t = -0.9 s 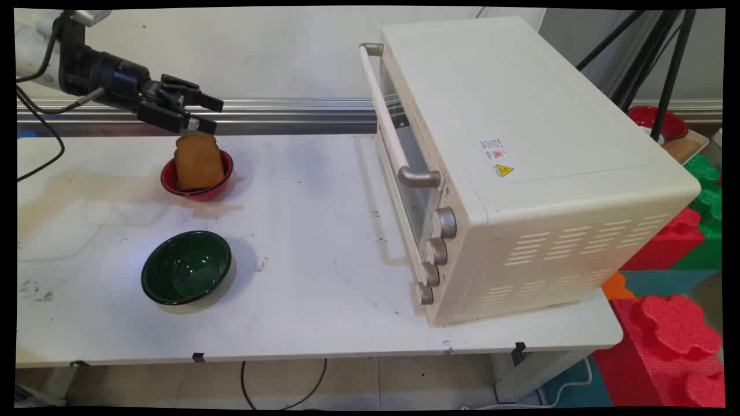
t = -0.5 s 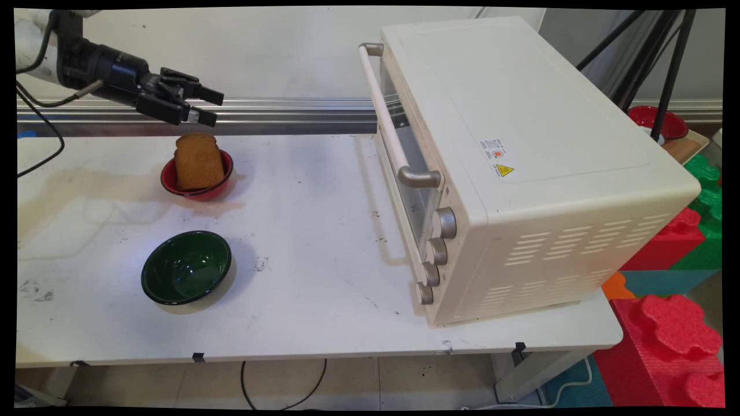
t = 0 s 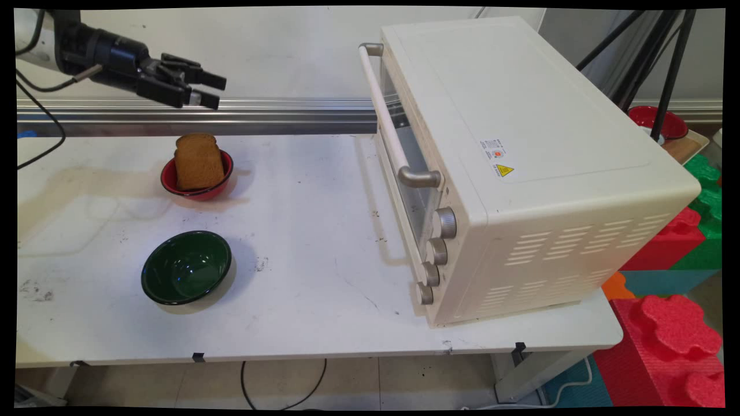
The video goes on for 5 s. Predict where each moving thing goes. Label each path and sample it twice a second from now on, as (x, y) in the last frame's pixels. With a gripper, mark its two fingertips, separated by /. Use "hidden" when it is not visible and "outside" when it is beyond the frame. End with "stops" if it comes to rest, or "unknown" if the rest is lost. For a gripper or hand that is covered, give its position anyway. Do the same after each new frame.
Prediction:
toaster oven door: (402, 149) (402, 149) (402, 149) (402, 149) (402, 149) (402, 149) (402, 149) (402, 149) (396, 150) (383, 153) (368, 160)
black robot gripper: (219, 103)/(225, 83) (228, 74)/(234, 57) (265, 57)/(267, 41) (303, 41)/(302, 25) (331, 53)/(330, 39) (358, 66)/(359, 55) (382, 79)/(383, 70) (391, 89)/(392, 82) (384, 99)/(386, 92) (367, 111)/(370, 104) (343, 130)/(345, 123)

